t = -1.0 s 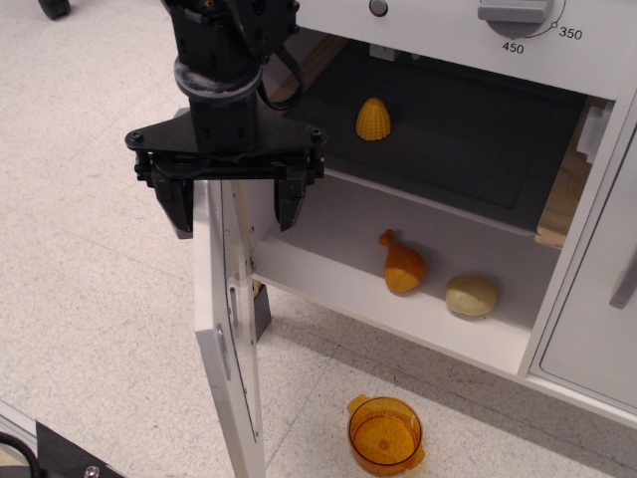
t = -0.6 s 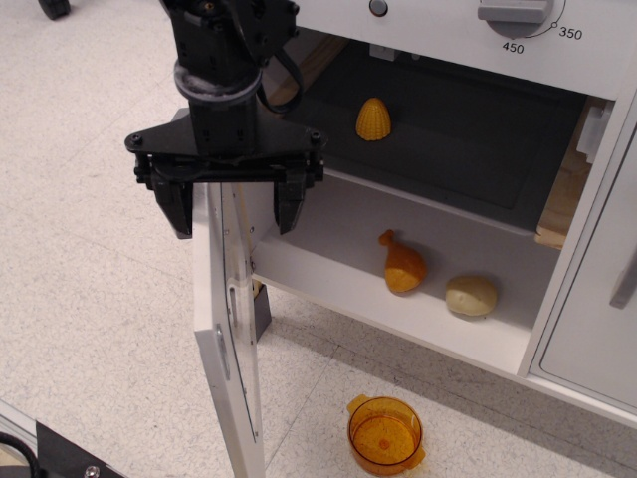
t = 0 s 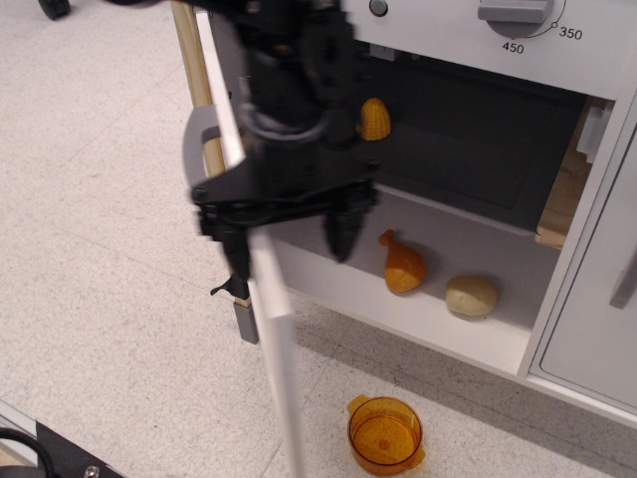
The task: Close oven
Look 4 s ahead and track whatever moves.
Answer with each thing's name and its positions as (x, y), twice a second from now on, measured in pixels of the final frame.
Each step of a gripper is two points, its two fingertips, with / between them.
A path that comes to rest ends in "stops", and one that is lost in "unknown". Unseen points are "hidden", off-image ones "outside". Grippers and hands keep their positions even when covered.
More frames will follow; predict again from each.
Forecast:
white oven door with window and gray handle: (259, 272) (318, 248) (356, 226) (352, 229) (352, 229) (367, 216) (382, 203) (391, 189) (394, 183)
black robot gripper: (243, 279)/(341, 261) (364, 256)/(451, 229) (437, 219)/(523, 188) (371, 233)/(475, 217) (298, 296)/(398, 303) (357, 286)/(449, 289) (417, 277)/(500, 276) (427, 259)/(504, 255) (421, 253)/(496, 248)

